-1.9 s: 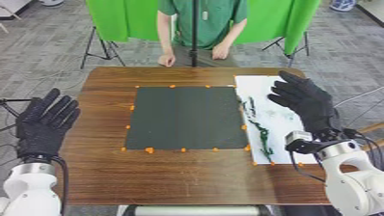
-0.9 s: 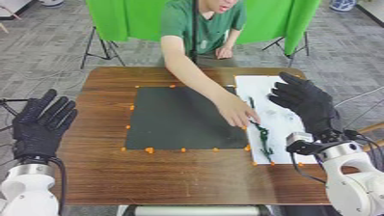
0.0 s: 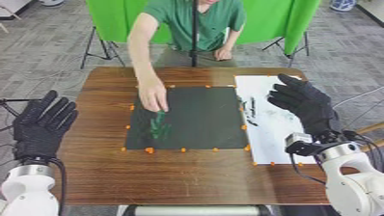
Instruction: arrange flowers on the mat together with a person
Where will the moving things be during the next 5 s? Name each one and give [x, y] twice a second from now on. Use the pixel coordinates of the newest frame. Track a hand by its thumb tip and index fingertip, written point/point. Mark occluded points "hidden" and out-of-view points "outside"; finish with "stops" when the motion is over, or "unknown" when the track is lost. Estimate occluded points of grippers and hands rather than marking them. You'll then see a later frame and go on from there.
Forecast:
green leafy sprig: [158, 125] [156, 128] [153, 131] stops
branched olive-green sprig: hidden hidden hidden [313, 142] [313, 142] [313, 142] [313, 142] [303, 134] [292, 123] [215, 112] [190, 116]
left robot hand: [33, 100]/[53, 92] [32, 100]/[53, 91] [31, 99]/[52, 90] [31, 99]/[52, 89] [28, 99]/[49, 89] [28, 99]/[49, 90] [28, 100]/[50, 91] [26, 101]/[48, 91] [23, 102]/[45, 92] [28, 100]/[49, 91] [35, 99]/[55, 89]
right robot hand: [269, 100]/[274, 86] [267, 101]/[272, 88] [266, 102]/[271, 89] [287, 103]/[288, 89] [301, 120]/[313, 107] [311, 135]/[332, 121] [315, 144]/[331, 131] [307, 137]/[318, 128] [296, 127]/[305, 121] [223, 114]/[230, 106] [194, 116]/[200, 107]
human hand on the left: [160, 109]/[166, 110] [154, 94]/[157, 98] [149, 78]/[147, 86] [166, 57]/[163, 64] [182, 48]/[180, 53] stops

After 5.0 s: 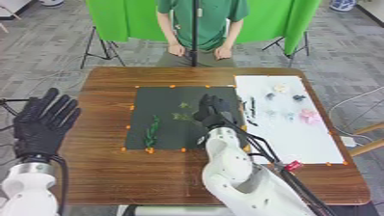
branched olive-green sprig: [190, 116] [184, 131] [176, 130] [173, 133] [173, 133] [172, 133] [173, 133] [175, 133] [178, 131] stops
left robot hand: [35, 99]/[55, 89] [43, 95]/[63, 87] [47, 94]/[67, 86] [43, 95]/[63, 87] [43, 96]/[64, 87] [47, 96]/[67, 88] [48, 97]/[68, 89] [46, 97]/[67, 89] [43, 98]/[64, 89] [42, 98]/[63, 89] [37, 98]/[58, 89]
right robot hand: [194, 116]/[200, 107] [188, 131]/[194, 121] [181, 133]/[188, 123] [179, 128]/[187, 116] [171, 136]/[176, 122] [161, 145]/[165, 132] [159, 148]/[164, 135] [161, 146]/[170, 132] [163, 145]/[174, 129] [167, 132]/[176, 118] [202, 91]/[202, 83]

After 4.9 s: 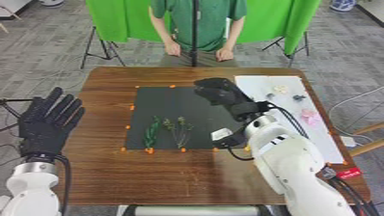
dark forked sprig: [248, 111] [248, 111] [248, 111] [248, 111] [234, 119] [221, 126] [213, 131] stops
left robot hand: [38, 98]/[59, 89] [33, 97]/[54, 88] [27, 97]/[49, 87] [22, 97]/[44, 86] [25, 94]/[47, 84] [28, 91]/[49, 81] [29, 90]/[51, 80] [28, 92]/[51, 82] [24, 92]/[50, 82] [22, 93]/[50, 83] [26, 95]/[52, 85]
right robot hand: [196, 91]/[195, 83] [228, 91]/[229, 82] [261, 91]/[263, 82] [293, 91]/[298, 81] [305, 94]/[310, 84] [316, 98]/[322, 87] [319, 103]/[322, 88] [312, 99]/[314, 83] [293, 105]/[296, 88] [278, 112]/[279, 96] [272, 113]/[271, 101]
human hand on the left: [180, 50]/[178, 56] [202, 72]/[203, 76] [225, 93]/[228, 97] [247, 115]/[253, 118] [233, 120]/[237, 125] [220, 125]/[221, 131] [212, 129]/[212, 136] [177, 68]/[173, 76] [167, 37]/[163, 43] [177, 43]/[174, 48] [177, 44]/[174, 49]

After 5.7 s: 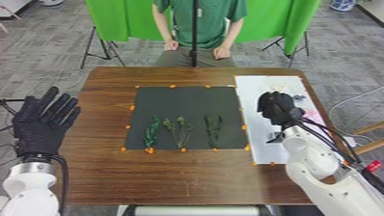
small white flower: hidden [193, 108] hidden hidden hidden hidden hidden [147, 128] stops
left robot hand: [31, 97]/[55, 88] [35, 100]/[59, 91] [39, 97]/[62, 89] [42, 95]/[65, 87] [45, 93]/[68, 85] [43, 95]/[66, 86] [41, 97]/[64, 88] [37, 100]/[61, 92] [28, 102]/[54, 92] [17, 98]/[43, 89] [10, 98]/[37, 87]
right robot hand: [263, 114]/[259, 109] [190, 107]/[185, 103] [173, 111]/[166, 107] [155, 115]/[148, 110] [137, 119]/[130, 114] [138, 121]/[129, 116] [139, 123]/[128, 117] [143, 110]/[130, 99] [194, 80]/[185, 66] [270, 76]/[274, 62] [293, 101]/[299, 88]
human hand on the left: [178, 44]/[175, 50] [178, 44]/[175, 50] [178, 44]/[175, 50] [178, 44]/[175, 50] [178, 44]/[175, 50] [178, 44]/[175, 50] [178, 44]/[175, 50] [178, 44]/[175, 50] [177, 44]/[174, 50] [177, 46]/[174, 52] [146, 44]/[140, 50]

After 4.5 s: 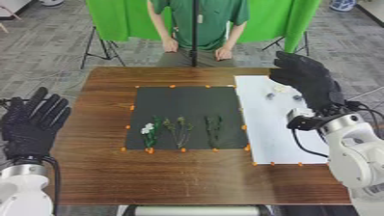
small white flower: hidden [289, 116] [289, 116] [224, 109] [159, 102] [157, 106] [155, 110] stops
left robot hand: [17, 98]/[43, 89] [10, 98]/[37, 87] [10, 98]/[38, 88] [11, 98]/[38, 88] [11, 98]/[38, 88] [16, 91]/[43, 80] [20, 83]/[47, 72] [16, 85]/[43, 74] [9, 91]/[37, 79] [9, 92]/[37, 80] [11, 92]/[39, 80]
right robot hand: [270, 76]/[274, 62] [293, 101]/[299, 88] [292, 99]/[298, 85] [294, 98]/[300, 85] [296, 98]/[302, 85] [297, 98]/[303, 84] [299, 97]/[304, 84] [299, 97]/[304, 84] [282, 113]/[284, 101] [294, 118]/[303, 102] [311, 117]/[324, 96]
human hand on the left: [177, 46]/[174, 52] [146, 44]/[140, 50] [279, 112]/[287, 108] [219, 105]/[222, 105] [160, 98]/[157, 103] [162, 74]/[159, 80] [164, 50]/[161, 57] [172, 45]/[169, 51] [178, 49]/[176, 54] stops

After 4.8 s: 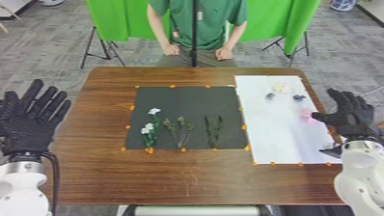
pink flower: [310, 116] [309, 118] [308, 119] [241, 112] [175, 104] [171, 114] [169, 119] stops
left robot hand: [10, 92]/[38, 80] [13, 92]/[41, 80] [16, 92]/[43, 80] [8, 91]/[44, 79] [1, 90]/[44, 79] [2, 87]/[41, 77] [4, 85]/[39, 77] [5, 86]/[39, 78] [12, 86]/[44, 77] [18, 89]/[49, 79] [9, 97]/[42, 85]
right robot hand: [313, 115]/[329, 91] [309, 120]/[316, 104] [305, 125]/[304, 118] [241, 115]/[238, 107] [176, 105]/[171, 97] [172, 115]/[167, 107] [170, 121]/[164, 112] [171, 120]/[163, 109] [173, 113]/[165, 99] [193, 95]/[191, 78] [247, 88]/[249, 73]

